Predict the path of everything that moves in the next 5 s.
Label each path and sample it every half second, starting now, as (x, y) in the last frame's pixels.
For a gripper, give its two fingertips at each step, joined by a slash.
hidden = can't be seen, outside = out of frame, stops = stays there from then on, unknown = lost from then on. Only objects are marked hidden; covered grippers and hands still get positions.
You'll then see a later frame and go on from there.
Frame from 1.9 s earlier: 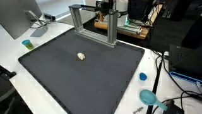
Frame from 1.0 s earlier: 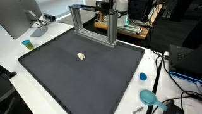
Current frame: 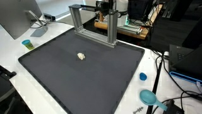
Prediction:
gripper: outside outside outside outside outside/(106, 0) outside outside (95, 0)/(103, 2) (95, 2)/(104, 4) (96, 4)/(103, 6) (96, 4)/(104, 5)

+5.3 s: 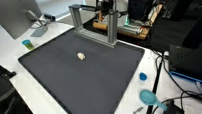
wooden roller with black grip: (101, 17) (101, 17) (97, 19) (94, 21) (91, 23) (87, 31) (83, 39) (79, 46) (77, 46) (77, 49) (78, 49)
gripper: (97, 4)/(104, 5) (98, 4)/(103, 5) (96, 3)/(101, 4) (84, 3)/(88, 5) (88, 7)/(93, 9) (88, 14)/(93, 16) (75, 31)/(80, 34) (74, 33)/(78, 36) (71, 33)/(76, 36) (73, 37)/(77, 41) (73, 38)/(78, 41)

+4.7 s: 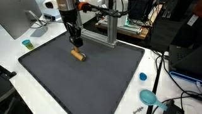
wooden roller with black grip: (77, 49) (78, 49) (79, 48) (80, 48) (80, 47) (81, 46) (83, 46) (85, 41) (85, 42) (83, 43) (80, 42)
gripper: (73, 38)/(77, 41) (74, 37)/(78, 41) (74, 37)/(78, 40) (74, 35)/(77, 38) (75, 35)/(79, 38) (77, 35)/(81, 38) (79, 36)/(83, 39) (80, 31)/(84, 34) (80, 30)/(85, 32) (78, 36)/(82, 39) (73, 34)/(76, 37)

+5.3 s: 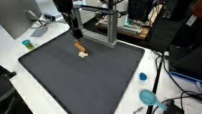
wooden roller with black grip: (79, 41) (81, 42) (82, 46) (80, 47) (79, 48) (76, 50) (69, 53) (65, 49) (74, 49) (80, 47) (83, 43)
gripper: (73, 30)/(76, 33) (75, 33)/(78, 36) (76, 36)/(79, 39) (73, 37)/(77, 40) (73, 38)/(76, 41) (70, 39)/(73, 43) (64, 43)/(67, 46) (59, 34)/(61, 38) (67, 37)/(70, 41) (73, 36)/(76, 40) (77, 36)/(80, 39)

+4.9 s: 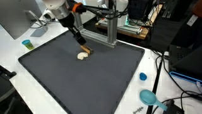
wooden roller with black grip: (84, 46) (82, 33) (81, 35) (80, 37) (79, 39) (76, 40) (74, 42) (76, 44) (79, 46) (80, 48) (82, 49)
gripper: (77, 37)/(80, 40) (74, 23)/(79, 25) (74, 20)/(82, 20) (72, 23)/(80, 23) (72, 29)/(80, 28) (68, 30)/(75, 28) (65, 34)/(72, 32) (73, 36)/(79, 34) (76, 38)/(82, 35) (75, 40)/(81, 38) (78, 42)/(84, 39)

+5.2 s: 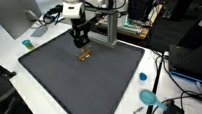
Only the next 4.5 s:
wooden roller with black grip: (84, 49) (87, 51) (84, 47) (82, 47) (82, 49) (81, 48) (80, 47) (79, 46) (79, 40) (76, 19)
gripper: (80, 42)/(86, 39) (83, 43)/(89, 40) (79, 37)/(85, 34) (77, 39)/(83, 36) (77, 42)/(83, 39) (76, 41)/(82, 38) (76, 40)/(82, 38) (76, 40)/(82, 38) (76, 37)/(82, 35) (67, 3)/(76, 3)

